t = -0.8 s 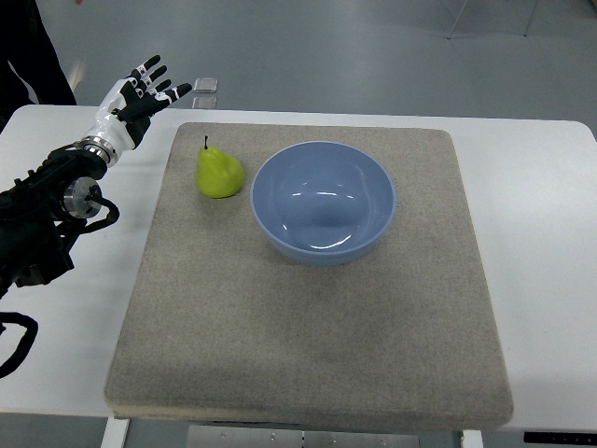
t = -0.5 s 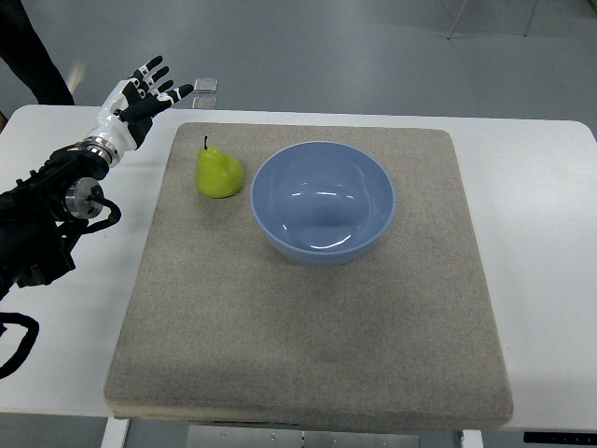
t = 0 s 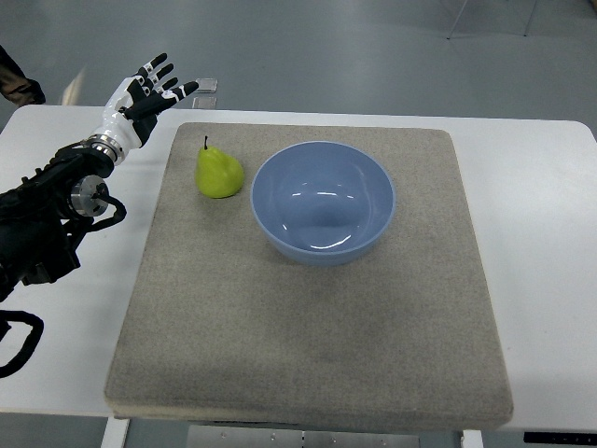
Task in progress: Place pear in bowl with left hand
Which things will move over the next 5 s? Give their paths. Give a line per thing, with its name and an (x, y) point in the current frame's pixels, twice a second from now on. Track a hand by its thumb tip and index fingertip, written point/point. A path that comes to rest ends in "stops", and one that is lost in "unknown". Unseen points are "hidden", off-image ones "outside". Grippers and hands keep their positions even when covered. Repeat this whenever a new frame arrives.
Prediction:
green pear: (219, 174) (219, 174) (219, 174) (219, 174) (219, 174) (219, 174) (219, 174) (219, 174) (221, 174) (226, 165) (247, 140)
black and white five-fingered robot left hand: (197, 85)/(166, 55) (200, 84)/(169, 51) (202, 112)/(201, 54) (203, 140)/(226, 71) (209, 169)/(244, 107) (217, 189)/(257, 131) (214, 193)/(253, 138) (212, 197)/(249, 144) (216, 201)/(246, 157) (225, 193)/(249, 158) (246, 169)/(272, 132)

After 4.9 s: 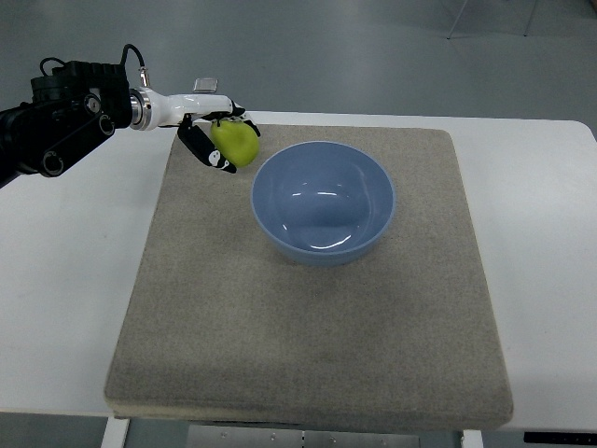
green pear: (235, 142) (289, 132) (325, 153) (336, 187) (328, 207) stops
black and white five-fingered robot left hand: (235, 171)/(259, 134) (287, 164)/(319, 125) (320, 185)/(357, 148) (331, 213)/(372, 172) (327, 220)/(378, 167) (307, 170)/(339, 109) (285, 119)/(299, 50) (264, 76)/(260, 3) (242, 76)/(224, 19) (225, 77)/(200, 33) (218, 77)/(197, 37)

